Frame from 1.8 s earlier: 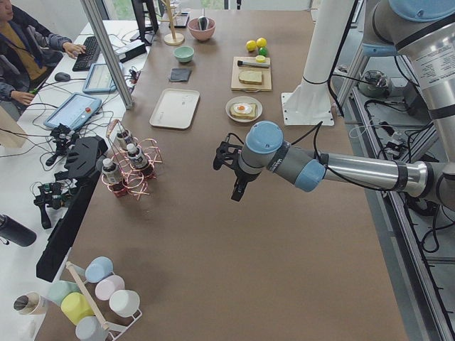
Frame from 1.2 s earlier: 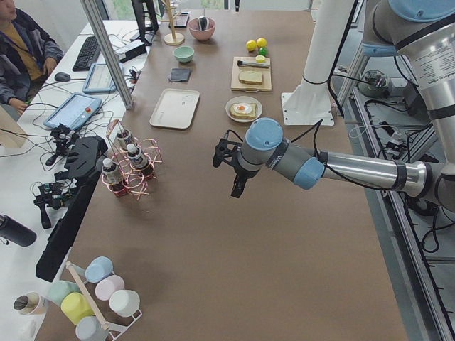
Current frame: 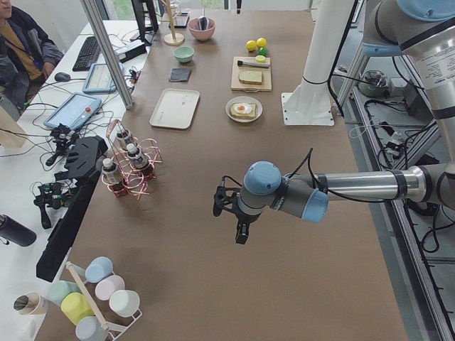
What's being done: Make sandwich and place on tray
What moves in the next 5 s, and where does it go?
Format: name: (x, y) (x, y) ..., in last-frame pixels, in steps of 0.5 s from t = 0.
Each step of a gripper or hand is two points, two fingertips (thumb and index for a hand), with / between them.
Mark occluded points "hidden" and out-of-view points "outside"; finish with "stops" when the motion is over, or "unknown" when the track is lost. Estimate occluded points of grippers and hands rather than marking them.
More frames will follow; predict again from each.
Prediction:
human hand on the right: (44, 72)/(48, 76) (44, 72)/(48, 76) (44, 72)/(48, 76) (44, 72)/(48, 76) (45, 72)/(48, 77) outside outside outside (31, 39)/(27, 43) (19, 24)/(17, 22) (21, 27)/(19, 25)
robot's left gripper: (238, 239)/(242, 214) (239, 245)/(241, 220) (238, 246)/(240, 221) (237, 240)/(239, 215) (235, 236)/(238, 211) (233, 234)/(236, 209) (231, 232)/(234, 208) (228, 231)/(232, 207) (224, 231)/(227, 207) stops
robot's right gripper: (241, 16)/(240, 11) (239, 13)/(239, 7) (239, 11)/(239, 6) (239, 12)/(239, 7) (238, 13)/(238, 8) (236, 17)/(237, 13) (232, 29)/(234, 26) (235, 47)/(237, 44) (243, 64)/(245, 61) (249, 72)/(250, 68) (251, 75)/(253, 72)

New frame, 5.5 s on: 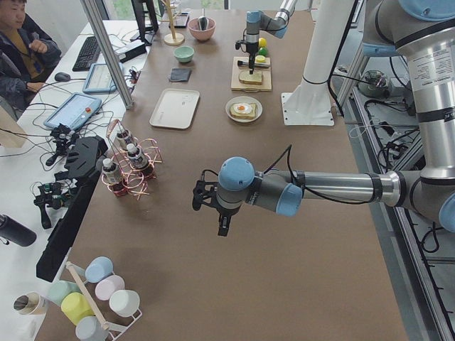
plain bread slice: (250, 77) (250, 77) (247, 79) (243, 83) (242, 89) (242, 97) (243, 105) stops
human hand on the right: (33, 42)/(30, 46) (44, 61)/(44, 65) (50, 71)/(51, 75) (49, 72)/(50, 75) (48, 72)/(49, 76) (47, 73)/(48, 77) (46, 75)/(47, 78) (42, 81)/(43, 83) (39, 85)/(41, 87) outside outside
robot's left gripper: (222, 230)/(226, 206) (224, 231)/(228, 206) (224, 231)/(228, 207) (224, 232)/(227, 207) (224, 233)/(227, 208) (223, 234)/(226, 209) (222, 234)/(226, 209) (223, 235)/(226, 210) (221, 229)/(223, 204) (210, 193)/(212, 171) (215, 154)/(218, 136)
robot's right gripper: (253, 76)/(253, 73) (253, 76)/(253, 75) (249, 69)/(249, 69) (243, 75)/(243, 74) (247, 93)/(247, 93) (246, 100)/(246, 100) (246, 102)/(246, 101) (247, 103)/(247, 101) (238, 92)/(240, 89) (228, 72)/(231, 68) (230, 59)/(232, 55)

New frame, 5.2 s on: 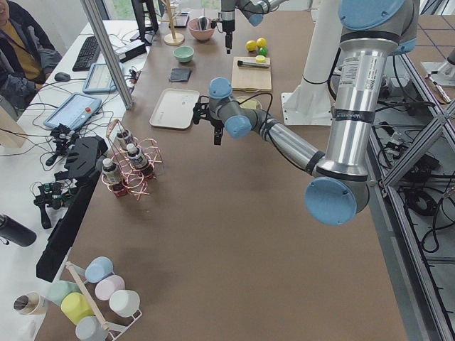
plain bread slice: (244, 106) hidden hidden hidden (244, 106) (244, 106) (243, 105) (241, 104) (236, 98) (212, 97) (185, 98)
round white plate: (244, 109) (244, 109) (244, 109) (244, 109) (244, 109) (244, 109) (243, 109) (241, 107) (236, 101) (212, 101) (185, 102)
bread slice with fried egg: (243, 109) hidden hidden hidden (243, 109) (243, 109) (242, 109) (240, 107) (236, 101) (212, 101) (185, 103)
robot's left gripper: (218, 145)/(221, 128) (235, 132)/(234, 117) (243, 126)/(242, 113) (240, 128)/(239, 117) (242, 126)/(242, 119) (244, 124)/(244, 120) (244, 122)/(244, 122) (241, 119)/(241, 119) (237, 114)/(237, 114) (212, 114)/(212, 114) (184, 115)/(184, 115)
robot's right gripper: (230, 57)/(232, 52) (231, 50)/(232, 45) (232, 45)/(232, 41) (234, 44)/(234, 39) (234, 43)/(234, 38) (234, 42)/(234, 37) (234, 41)/(234, 37) (233, 39)/(234, 35) (233, 38)/(234, 34) (234, 34)/(235, 31) (234, 32)/(235, 29)

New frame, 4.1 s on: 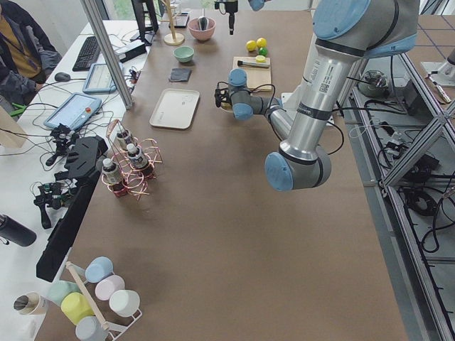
plain bread slice: (235, 97) (207, 98) (180, 99) (173, 100) stops
round white plate: (235, 100) (207, 101) (180, 102) (173, 104) stops
bread slice with fried egg: (235, 100) (207, 102) (180, 103) (173, 104) stops
reacher stick with green handle: (19, 108) (19, 108) (19, 108) (20, 107) (21, 107) (21, 107) (28, 91) (40, 61) (47, 42) (47, 37) (49, 37)
human hand on the left: (43, 85)/(43, 87) (43, 84)/(44, 87) (43, 83)/(44, 86) (43, 81)/(45, 84) (44, 80)/(46, 83) (44, 80)/(46, 83) (44, 78)/(46, 81) stops
human hand on the right: outside outside (45, 74)/(47, 78) (44, 72)/(47, 77) (44, 71)/(47, 76) (44, 71)/(47, 76) (45, 62)/(49, 66) (47, 45)/(52, 49) (48, 34)/(53, 38) stops
robot's left gripper: (235, 114)/(235, 114) (205, 114)/(205, 114) (181, 115)/(181, 115) (172, 115)/(172, 114) (172, 115)/(172, 115) (172, 118)/(172, 115) (169, 122)/(169, 110) (171, 136)/(173, 123) (168, 170)/(175, 154) (187, 188)/(197, 169) (202, 215)/(214, 194)
robot's right gripper: (234, 37)/(234, 33) (234, 34)/(235, 30) (234, 32)/(235, 29) (234, 33)/(235, 29) (234, 33)/(235, 29) (234, 32)/(236, 28) (234, 29)/(235, 25) (232, 22)/(233, 18) (232, 18)/(232, 13) (235, 9)/(234, 3) (236, 8)/(235, 1)

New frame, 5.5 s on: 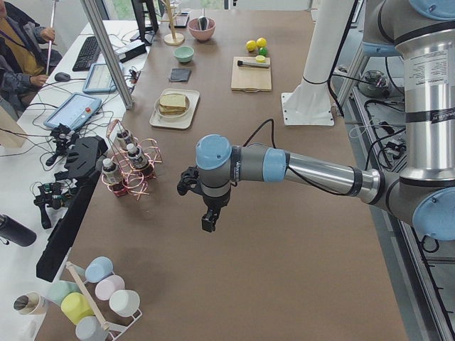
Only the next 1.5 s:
reacher stick with green handle: (51, 38) (49, 40) (54, 42) (58, 44)
human hand on the right: (50, 33)/(54, 38) (48, 35)/(53, 40) (55, 37)/(63, 39) (62, 40)/(72, 38)

